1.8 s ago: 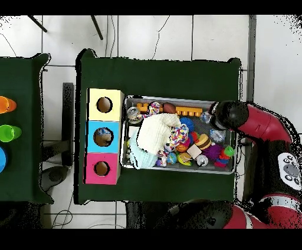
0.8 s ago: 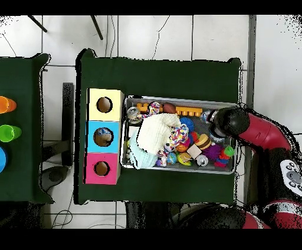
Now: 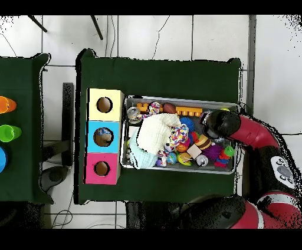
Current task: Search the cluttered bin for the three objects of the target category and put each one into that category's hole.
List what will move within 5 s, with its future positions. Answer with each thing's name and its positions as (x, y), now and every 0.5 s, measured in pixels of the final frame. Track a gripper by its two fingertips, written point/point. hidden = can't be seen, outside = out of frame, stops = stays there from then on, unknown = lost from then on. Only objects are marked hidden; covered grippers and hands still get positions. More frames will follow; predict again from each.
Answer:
gripper: (207, 121)/(214, 125) (207, 123)/(215, 127) (208, 123)/(216, 127) (209, 126)/(217, 130) (214, 133)/(222, 137) (221, 139)/(228, 143) (220, 140)/(227, 143) (220, 139)/(227, 143) (220, 139)/(227, 143) (220, 136)/(228, 140) (223, 134)/(223, 134)

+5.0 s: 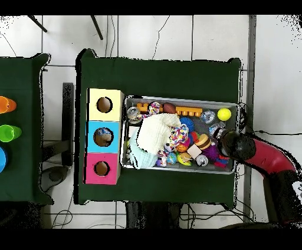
gripper: (223, 134)/(223, 134) (223, 133)/(223, 133) (221, 135)/(221, 135) (215, 136)/(223, 139) (209, 132)/(217, 135) (210, 132)/(217, 135) (212, 132)/(220, 135) (216, 132)/(224, 135) (220, 132)/(226, 135) (226, 132)/(226, 132) (219, 134)/(219, 134)

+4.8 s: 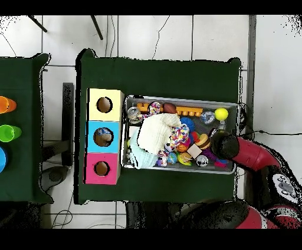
crumpled clear plastic bottle: (221, 132) (214, 131) (210, 128) (207, 123) (202, 117) (188, 114) (171, 114) (155, 114) (142, 115) (134, 118) (128, 119)
gripper: (221, 134)/(221, 134) (213, 134)/(214, 134) (211, 131)/(211, 131) (210, 123)/(211, 123) (203, 117)/(204, 117) (190, 115)/(191, 116) (172, 119)/(173, 119) (159, 118)/(160, 119) (147, 121)/(148, 122) (140, 123)/(140, 123) (132, 127)/(132, 127)

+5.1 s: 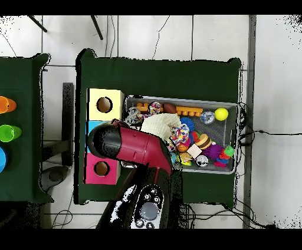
crumpled clear plastic bottle: (126, 119) (119, 120) (115, 117) (115, 112) (113, 112) (110, 114) (110, 117) (110, 122) (109, 129) (106, 134) (105, 136)
gripper: (131, 127)/(131, 127) (123, 128)/(124, 128) (120, 122)/(120, 122) (120, 116)/(121, 116) (117, 114)/(117, 114) (110, 116)/(111, 116) (112, 122)/(113, 122) (113, 125)/(113, 125) (111, 134)/(111, 135) (107, 137)/(108, 137) (105, 140)/(106, 141)

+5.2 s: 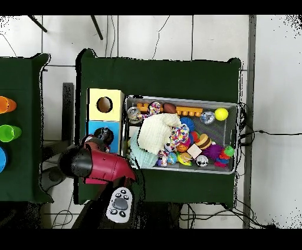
multicoloured speckled soft toy: (180, 135) (180, 135) (180, 135) (180, 135) (180, 135) (180, 135) (180, 135) (180, 134) (181, 131) (183, 127) (183, 123)
gripper: (104, 139)/(105, 139) (101, 136)/(108, 140) (101, 137)/(108, 141) (98, 141)/(106, 146) (101, 139)/(109, 145) (128, 135)/(135, 142) (165, 138)/(171, 145) (181, 142)/(188, 149) (183, 134)/(190, 140) (184, 127)/(190, 132) (183, 125)/(190, 130)

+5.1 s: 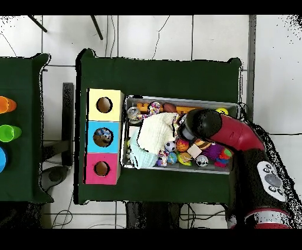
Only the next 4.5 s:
multicoloured speckled soft toy: (183, 122) (184, 117) (185, 114) (184, 117) (181, 124) (177, 131) (176, 133) (176, 131) (179, 130) (180, 131)
gripper: (184, 123)/(191, 129) (186, 114)/(193, 120) (188, 112)/(196, 118) (187, 115)/(194, 121) (181, 126)/(189, 132) (178, 134)/(183, 138) (176, 137)/(176, 137) (180, 135)/(180, 135) (183, 133)/(186, 135) (179, 130)/(187, 136)

